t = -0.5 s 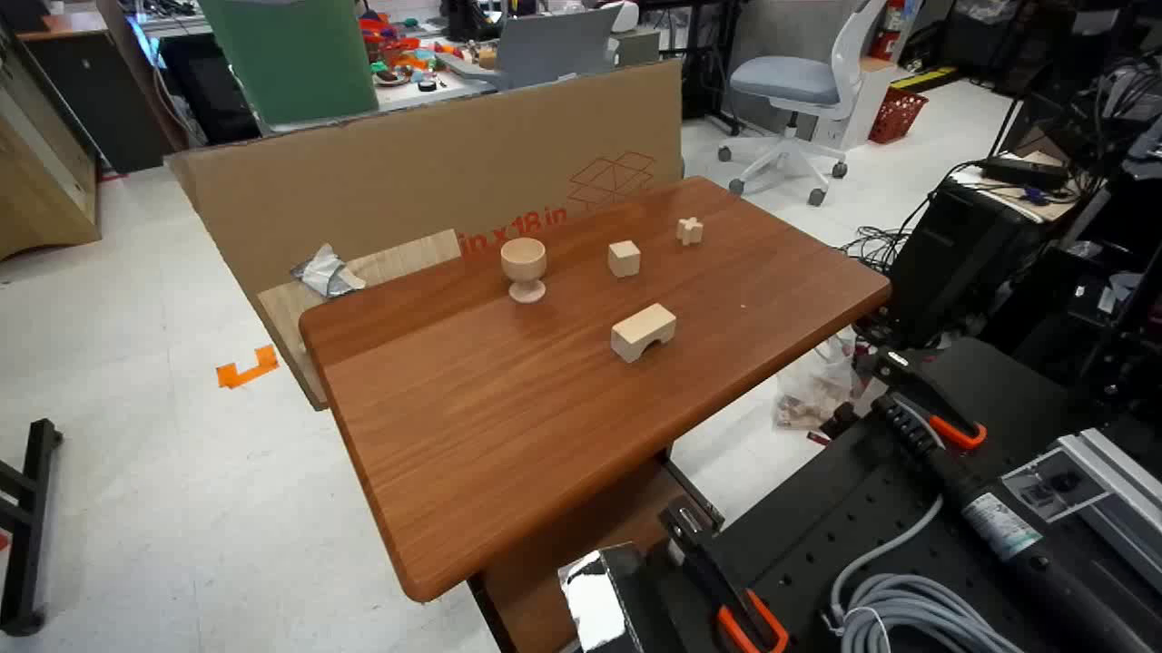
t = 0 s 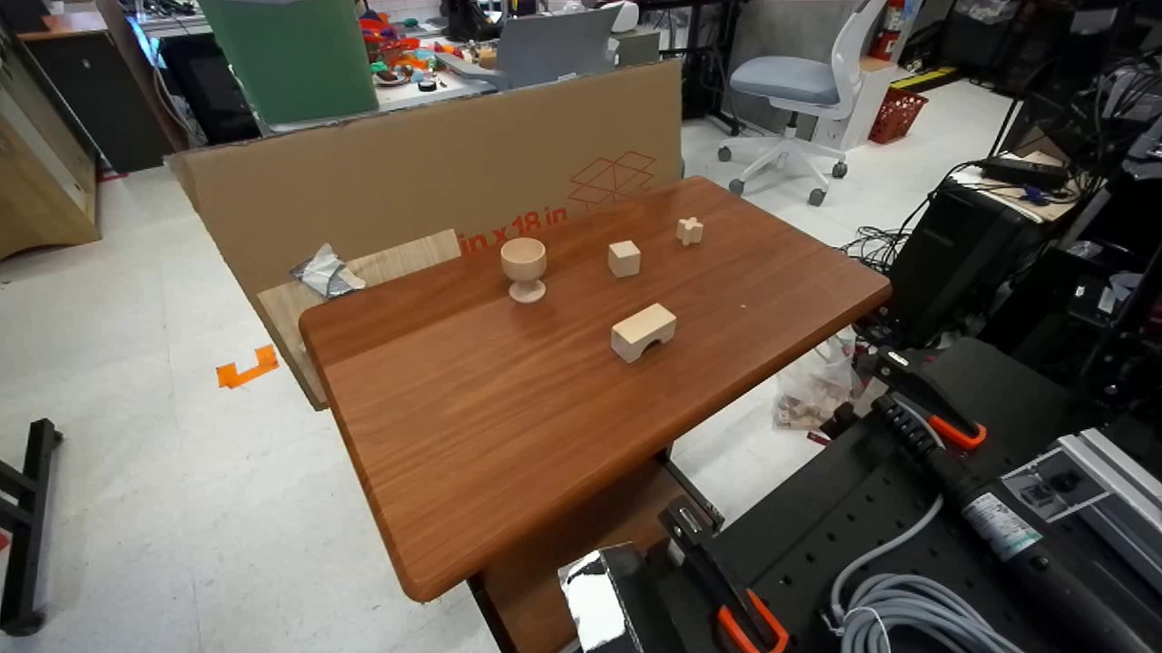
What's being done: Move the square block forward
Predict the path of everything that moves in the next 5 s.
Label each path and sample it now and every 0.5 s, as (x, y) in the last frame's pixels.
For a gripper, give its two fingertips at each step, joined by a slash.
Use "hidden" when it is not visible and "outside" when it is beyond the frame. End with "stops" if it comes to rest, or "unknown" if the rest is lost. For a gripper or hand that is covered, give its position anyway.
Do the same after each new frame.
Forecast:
wooden cube: (625, 258) (625, 258) (625, 258) (625, 258) (625, 258) (625, 258) (625, 258) (624, 258) (617, 249) (597, 221) (545, 261)
gripper: (1112, 30)/(1084, 71) (925, 9)/(888, 43) (749, 51)/(690, 85) (714, 130)/(660, 167) (692, 184)/(644, 223) (677, 223)/(621, 259) (664, 221)/(601, 251) (666, 246)/(610, 273) (631, 258)/(608, 270) (615, 219)/(593, 231) (560, 272)/(534, 290)

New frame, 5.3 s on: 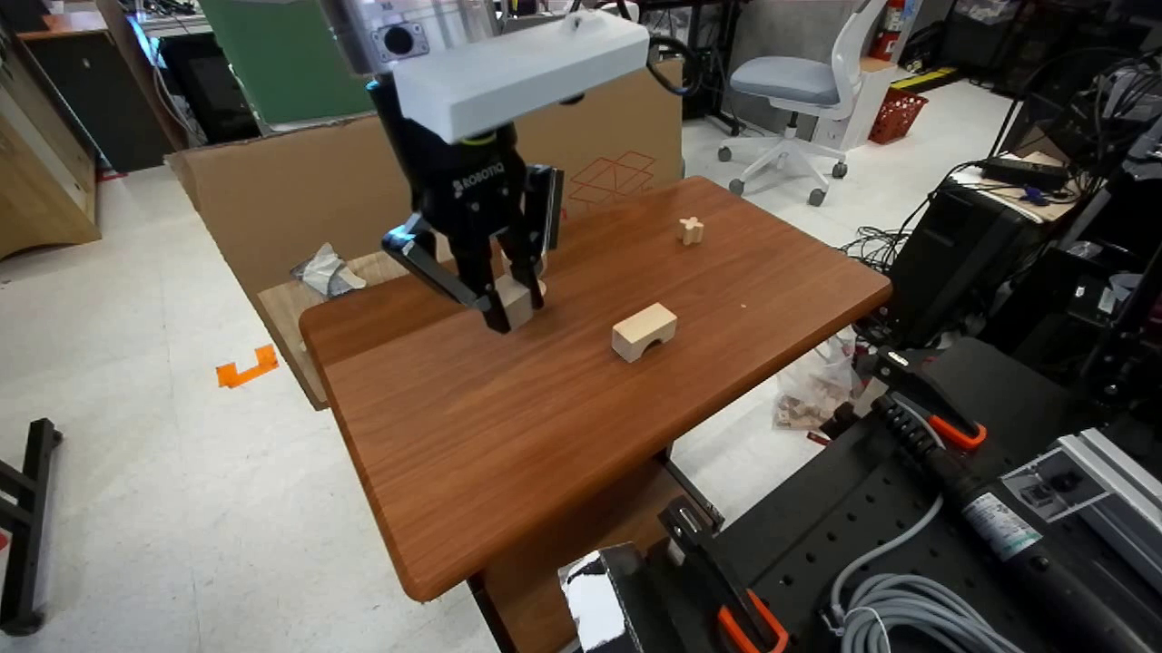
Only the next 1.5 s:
wooden cube: (514, 301) (550, 344) (561, 373) (557, 379)
gripper: (532, 306)/(505, 326) (573, 349)/(550, 371) (582, 373)/(562, 397) (587, 333)/(539, 393)

